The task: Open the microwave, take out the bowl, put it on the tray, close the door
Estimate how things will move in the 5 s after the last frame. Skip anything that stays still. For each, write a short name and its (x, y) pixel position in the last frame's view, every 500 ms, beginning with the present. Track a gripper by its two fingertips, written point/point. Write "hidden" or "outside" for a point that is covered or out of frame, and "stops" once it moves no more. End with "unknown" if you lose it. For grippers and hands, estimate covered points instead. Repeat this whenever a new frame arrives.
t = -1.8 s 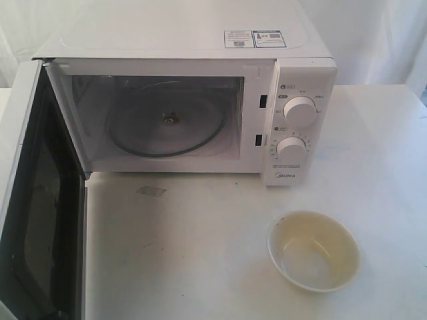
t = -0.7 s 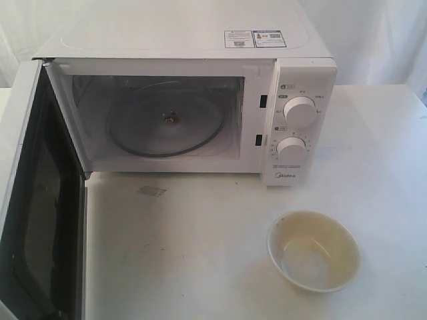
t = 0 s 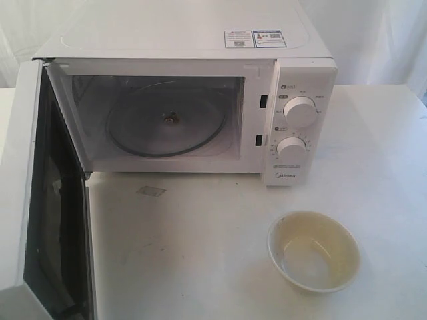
white microwave door: (46, 204) (44, 203) (92, 208) (147, 164) (160, 141) (158, 131) stops
robot's left gripper: outside outside (9, 127)/(12, 128) (72, 73)/(75, 74) (107, 34)/(109, 34) outside (13, 3)/(16, 4) outside outside stops
robot's right gripper: outside outside outside outside outside outside outside outside (326, 122)/(326, 122) (311, 124)/(311, 124) outside

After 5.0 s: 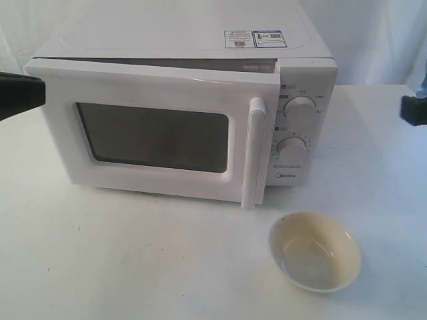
white microwave door: (159, 132) (159, 132) (159, 132) (159, 130) (158, 126) (157, 122) stops
robot's right gripper: outside (386, 180)/(386, 180) (199, 127)/(199, 127) (221, 97)/(221, 97) (229, 89)/(229, 89) (223, 85)/(223, 85) (214, 91)/(215, 91) (204, 75)/(204, 75) (194, 99)/(194, 98) (250, 96)/(250, 96) outside

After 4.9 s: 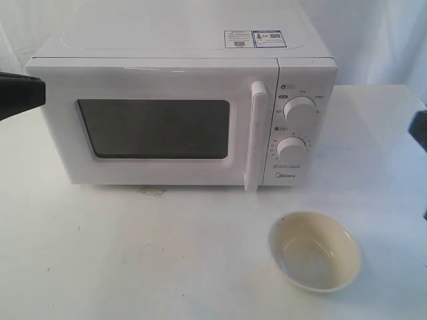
robot's right gripper: (426, 124)/(426, 124) outside outside outside stops

